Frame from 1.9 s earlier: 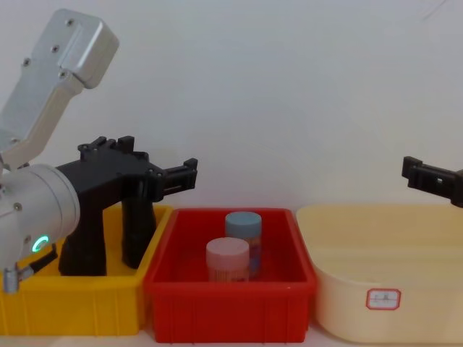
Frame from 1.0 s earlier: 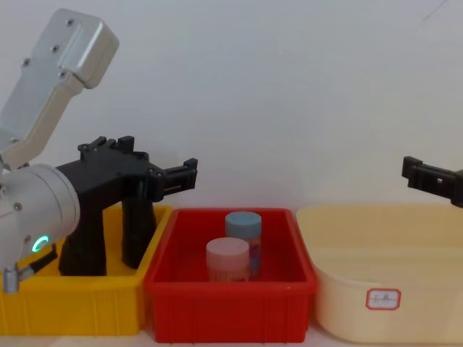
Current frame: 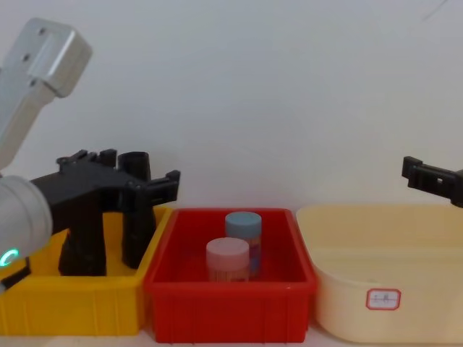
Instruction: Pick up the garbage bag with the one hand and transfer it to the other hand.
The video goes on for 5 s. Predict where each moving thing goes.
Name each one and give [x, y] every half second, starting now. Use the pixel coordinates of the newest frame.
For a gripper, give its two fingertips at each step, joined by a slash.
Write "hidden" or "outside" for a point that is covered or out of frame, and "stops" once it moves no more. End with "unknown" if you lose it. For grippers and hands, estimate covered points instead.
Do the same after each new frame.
black garbage bag roll: [82, 226] [82, 226] [82, 226] [82, 226] [82, 226] [82, 226] [82, 226] [84, 225] [94, 206] [118, 140] [149, 94]
robot's left gripper: [113, 156]/[173, 179] [64, 176]/[123, 194] [37, 204]/[94, 217] [45, 194]/[101, 205] [49, 192]/[104, 203] [59, 189]/[112, 200] [71, 189]/[110, 197] [79, 191]/[103, 196] [91, 173]/[111, 178] [116, 109]/[135, 112] [148, 23]/[166, 24]
robot's right gripper: [404, 162]/outside [404, 162]/outside [404, 162]/outside [404, 162]/outside [404, 162]/outside [404, 162]/outside [404, 162]/outside [404, 162]/outside [391, 156]/[454, 141] [365, 154]/[419, 132] [334, 152]/[378, 124]

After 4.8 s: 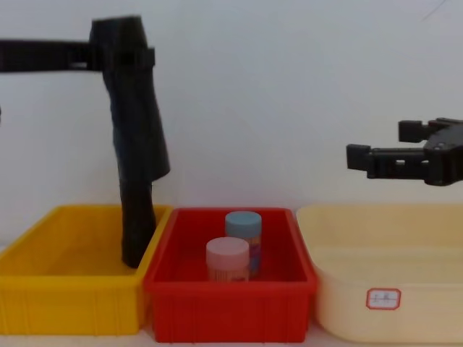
black garbage bag roll: [132, 100] [175, 85] [220, 78] [271, 101] [291, 103] [302, 105] [304, 108] [299, 106] [303, 104] [325, 99] [363, 92]
robot's left gripper: [133, 51]/[151, 53] [173, 6]/[190, 6] [231, 13]/[246, 12] [286, 28]/[301, 28] [306, 28]/[322, 26] [319, 31]/[335, 27] [329, 34]/[347, 30] [334, 33]/[352, 28] [333, 34]/[359, 27] [316, 43]/[363, 32] [257, 73]/[298, 68]
robot's right gripper: [347, 152]/[395, 127] [313, 150]/[351, 119] [280, 128]/[313, 105] [267, 116]/[303, 102] [269, 161]/[305, 145] [257, 168]/[293, 151] [237, 153]/[274, 137] [237, 144]/[259, 135] [241, 140]/[261, 132] [268, 133]/[287, 125] [310, 129]/[328, 120]

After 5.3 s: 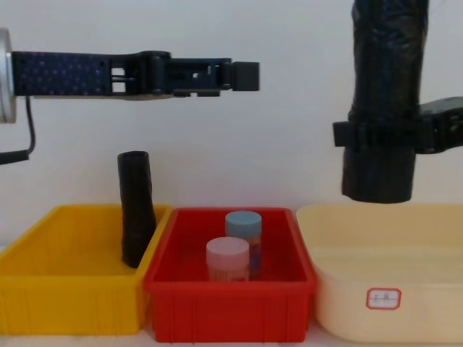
black garbage bag roll: [386, 89] [411, 91] [429, 101] [438, 157] [446, 274] [449, 280] stops
robot's left gripper: [220, 83]/[257, 78] [182, 93]/[220, 86] [151, 109]/[195, 105] [120, 132]/[170, 130] [87, 158]/[141, 156] [72, 174]/[128, 170] [68, 179]/[124, 175] stops
robot's right gripper: [334, 130]/[354, 121] [365, 131]/[387, 121] [388, 134]/[411, 125] [395, 146]/[420, 137] [386, 155]/[429, 139] [385, 157]/[430, 140] [360, 172]/[401, 152] [328, 187]/[367, 165] [302, 206]/[340, 184] [270, 214]/[305, 189] [246, 223]/[278, 195]

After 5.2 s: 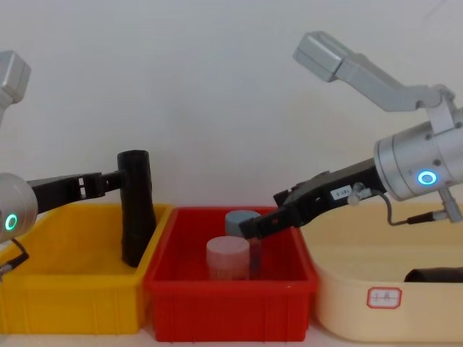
pink-lidded toothpick jar: [228, 270] [228, 270] [228, 270] [228, 270] [228, 270] [228, 270] [231, 262] [246, 220] [296, 172] [362, 134] [379, 223]
robot's right gripper: [239, 229]/[271, 200] [226, 241]/[258, 212] [213, 248]/[245, 220] [206, 254]/[238, 227] [198, 263]/[230, 235] [200, 263]/[225, 242] [204, 257]/[226, 240] [218, 205]/[241, 192] [269, 130]/[293, 121] [343, 114]/[369, 106] [369, 166]/[395, 156]

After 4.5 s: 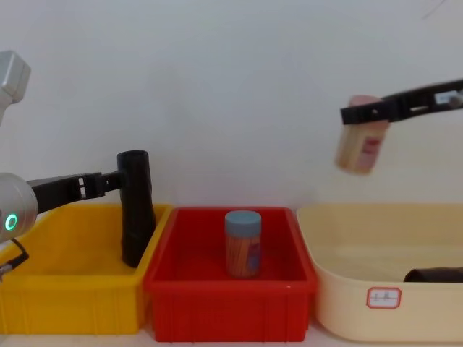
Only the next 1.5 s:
pink-lidded toothpick jar: [362, 134] [379, 223] [368, 255] [367, 254]
robot's right gripper: [343, 114]/[369, 106] [369, 166]/[395, 156] [363, 168]/[403, 152] [364, 120]/[411, 105]

